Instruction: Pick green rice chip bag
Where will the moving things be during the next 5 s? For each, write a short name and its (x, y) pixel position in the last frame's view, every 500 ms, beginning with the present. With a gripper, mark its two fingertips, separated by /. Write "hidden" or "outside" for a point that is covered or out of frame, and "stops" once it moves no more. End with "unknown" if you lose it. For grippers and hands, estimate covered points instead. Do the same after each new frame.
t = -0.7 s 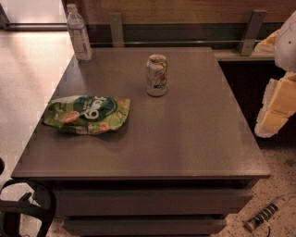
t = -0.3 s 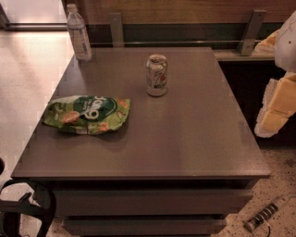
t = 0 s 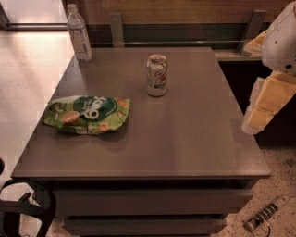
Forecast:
robot gripper: (249, 131)/(246, 49) (210, 132)/(213, 53) (170, 133)/(175, 58) (132, 135)/(141, 63) (120, 135)/(132, 66) (113, 133)/(124, 67) (99, 133)/(106, 71) (88, 138)/(96, 79) (84, 137)/(92, 91) (84, 133)/(91, 103) (85, 130)/(90, 107)

